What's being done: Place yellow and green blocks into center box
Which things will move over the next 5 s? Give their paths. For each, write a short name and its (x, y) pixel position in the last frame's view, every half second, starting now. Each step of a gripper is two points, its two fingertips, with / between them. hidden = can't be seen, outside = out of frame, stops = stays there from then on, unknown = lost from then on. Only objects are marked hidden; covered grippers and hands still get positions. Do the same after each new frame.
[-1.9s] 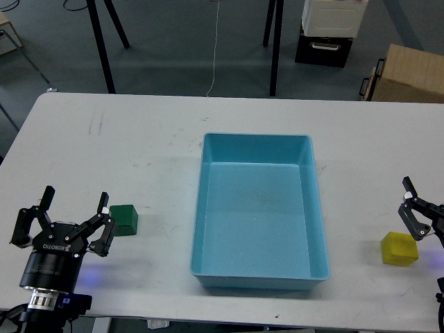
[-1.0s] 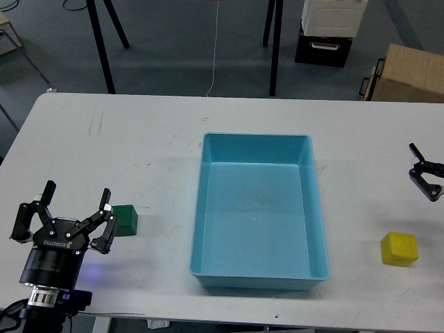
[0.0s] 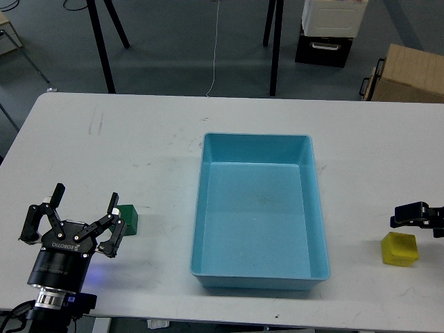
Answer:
yellow block: (400, 249) (400, 249) (350, 227) (300, 204) (262, 206) (249, 211) stops
robot's left gripper: (66, 185)/(116, 195) (71, 189)/(120, 199) (72, 193)/(121, 203) (73, 193)/(121, 203) (74, 194)/(122, 204) (77, 194)/(125, 205) (78, 190)/(126, 202) (74, 188)/(122, 199) (67, 185)/(116, 196) outside/(45, 163) outside
robot's right gripper: (392, 217)/(431, 228) (385, 231)/(423, 240) (395, 239)/(395, 239) (320, 159)/(320, 159) (247, 197)/(273, 201) (245, 154)/(277, 170) (307, 20)/(302, 66) outside/(417, 79) outside/(413, 190) outside/(428, 198) outside/(429, 191)

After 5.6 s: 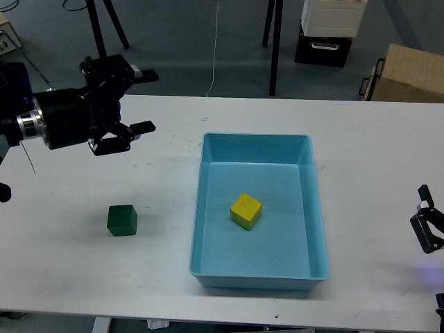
green block: (123, 220) (123, 220) (123, 220) (123, 220) (127, 220) (127, 220) (127, 220) (125, 213) (150, 194) (255, 185) (248, 191)
robot's left gripper: (153, 78)/(150, 124) (161, 159)/(128, 177) (121, 187)/(83, 190) (121, 209)/(84, 213) (141, 205)/(105, 208) (143, 207)/(108, 210) (139, 213)/(118, 214) (125, 211)/(124, 211) (147, 139)/(147, 139) (266, 176)/(266, 176) (251, 181)/(249, 180)
robot's right gripper: outside/(426, 186) outside/(417, 186) outside/(417, 190) outside/(418, 192) outside/(418, 192) outside/(419, 195) outside/(419, 195) outside/(418, 194) outside/(416, 195) outside/(416, 195) outside/(421, 198)

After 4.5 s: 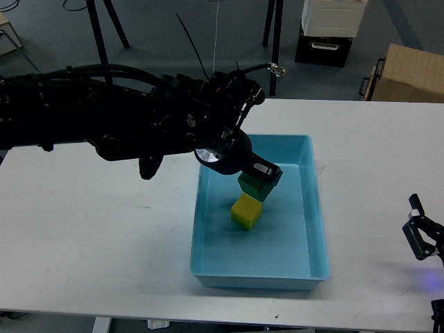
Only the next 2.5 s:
green block: (257, 185) (248, 191) (257, 187) (267, 187) stops
robot's left gripper: (267, 176)/(267, 176) (251, 181)/(249, 180) (269, 178)/(232, 168) (294, 129)/(253, 135) (169, 10)/(166, 59) (2, 21)/(55, 58)
robot's right gripper: outside/(417, 195) outside/(420, 198) outside/(419, 199) outside/(422, 196) outside/(425, 191) outside/(419, 172)

